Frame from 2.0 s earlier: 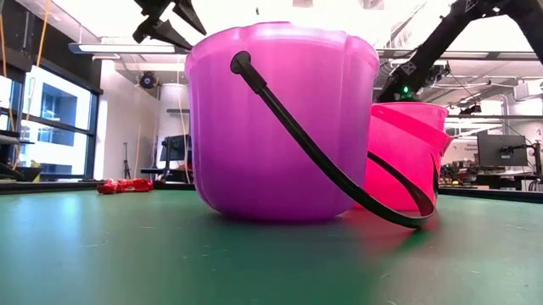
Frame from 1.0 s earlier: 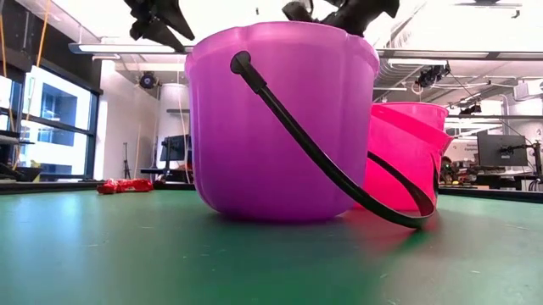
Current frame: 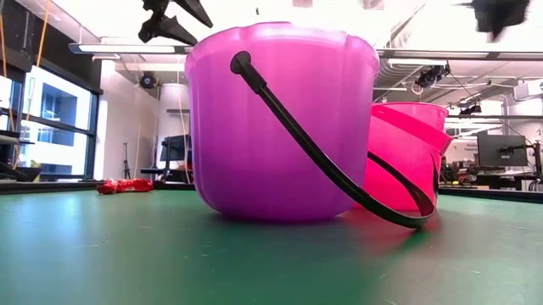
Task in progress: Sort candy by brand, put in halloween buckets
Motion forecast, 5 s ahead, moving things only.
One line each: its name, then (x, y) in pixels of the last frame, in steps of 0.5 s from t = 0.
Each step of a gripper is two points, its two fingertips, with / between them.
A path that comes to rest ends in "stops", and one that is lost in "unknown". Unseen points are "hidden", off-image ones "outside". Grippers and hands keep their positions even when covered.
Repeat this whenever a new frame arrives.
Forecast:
small red wrapped candy: (107, 187) (107, 187) (107, 187) (107, 187) (107, 187) (107, 187) (107, 187) (107, 187) (105, 187) (160, 122) hidden
robot's left gripper: (200, 46)/(212, 29) (231, 58)/(246, 37) (235, 52)/(249, 28) outside (204, 11)/outside (160, 66)/(175, 59) (139, 143)/(156, 145) (103, 181)/(129, 180) (101, 195)/(118, 193) (162, 130)/(165, 128) (224, 52)/(225, 51)
robot's right gripper: (502, 8)/(502, 43) outside outside outside/(487, 0) (393, 90)/(395, 91) (369, 77)/(390, 91) (365, 76)/(388, 91) (364, 76)/(386, 91) (364, 76)/(386, 91) (356, 68)/(377, 85) (357, 38)/(374, 55)

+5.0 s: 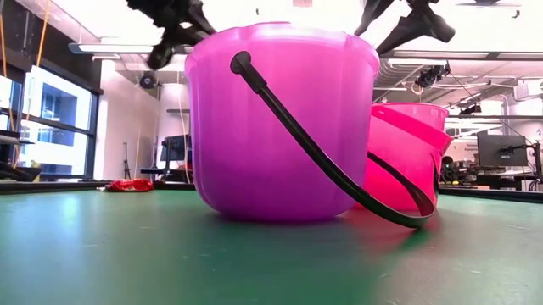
robot's left gripper: (224, 52)/(225, 51) (340, 22)/(342, 18) (380, 75)/(389, 61) (295, 76)/(308, 60) (206, 73)/(218, 57) (196, 83)/(208, 64) (196, 83)/(208, 65) (195, 81)/(207, 62) (196, 80)/(207, 60) (138, 130)/(154, 127) (142, 171)/(155, 173)
robot's right gripper: (357, 38)/(374, 55) (349, 27)/(366, 45) (342, 16)/(358, 37) (367, 8)/(382, 28) outside outside outside (430, 49)/(435, 53) (367, 69)/(380, 79) (357, 66)/(382, 86) (346, 62)/(372, 83)

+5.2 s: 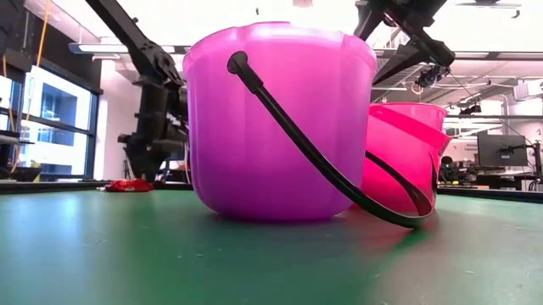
red wrapped candy: (135, 185) (155, 148) (175, 111) (229, 67) (335, 14) (356, 33) hidden hidden hidden hidden hidden
robot's left gripper: (139, 179)/(149, 183) (149, 184)/(150, 184) (171, 137)/(171, 137) (241, 25)/(241, 25) outside (352, 47)/(354, 41) (347, 51)/(355, 21) (269, 51)/(276, 32) (233, 90)/(244, 78) (216, 109)/(228, 100) (147, 162)/(162, 162)
robot's right gripper: (346, 61)/(372, 83) (346, 61)/(372, 83) (351, 56)/(375, 78) (366, 17)/(385, 42) (367, 16)/(386, 41) (365, 13)/(384, 39) (365, 14)/(384, 39) (366, 14)/(385, 39) (366, 14)/(385, 40) (364, 20)/(383, 44) (354, 40)/(376, 62)

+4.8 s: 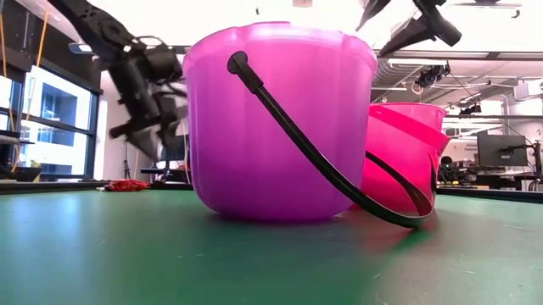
red wrapped candy: (126, 185) (126, 185) (126, 185) (132, 175) (221, 79) (303, 23) hidden hidden hidden hidden hidden
robot's left gripper: (162, 161)/(177, 157) (137, 170)/(149, 174) (139, 184)/(150, 189) (151, 177)/(152, 178) (214, 113)/(214, 113) (306, 18)/(306, 18) (369, 25)/(370, 22) (353, 55)/(363, 33) (251, 33)/(256, 14) (223, 40)/(228, 19) (223, 39)/(227, 17)
robot's right gripper: (357, 31)/(379, 54) (350, 43)/(373, 66) (347, 40)/(370, 63) (347, 39)/(370, 64) (346, 38)/(368, 62) outside/(346, 28) outside/(341, 7) outside (526, 46)/(541, 86) outside outside

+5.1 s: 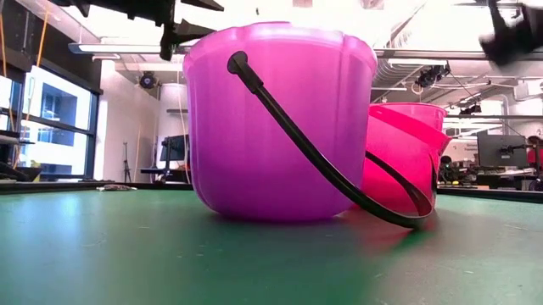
brown and silver wrapped candy: (116, 187) (116, 187) (116, 187) (116, 187) (116, 187) (116, 187) (116, 187) (116, 187) (113, 185) (125, 172) (162, 124)
robot's left gripper: (221, 34)/(225, 13) (212, 33)/(216, 13) (210, 40)/(215, 20) (210, 40)/(215, 20) (208, 46)/(214, 27) (204, 55)/(212, 38) (149, 155)/(158, 156) (125, 178)/(132, 183) (119, 185)/(126, 189) (131, 183)/(131, 183) (186, 105)/(186, 105)
robot's right gripper: outside outside outside outside (332, 19)/(332, 21) outside/(307, 29) outside/(300, 10) outside/(305, 5) outside/(306, 5) outside/(313, 14) outside/(374, 14)

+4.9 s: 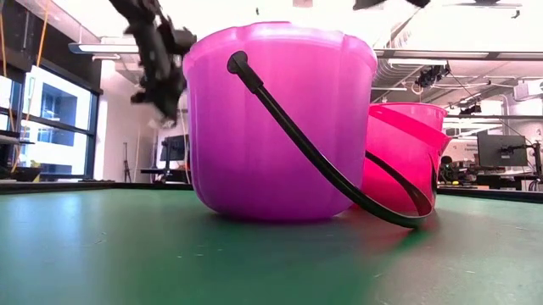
robot's left gripper: (173, 128)/(173, 128) outside (303, 5)/outside (250, 18)/outside (216, 20)/outside (215, 29)/(222, 9) (197, 11)/outside (201, 14)/outside (199, 19)/outside (196, 23)/(205, 4) (196, 23)/(205, 4)
robot's right gripper: outside/(354, 8) (398, 4)/(410, 28) (414, 1)/(422, 28) outside/(522, 25) outside outside outside (307, 44)/(311, 53) (454, 14)/(449, 51) outside outside

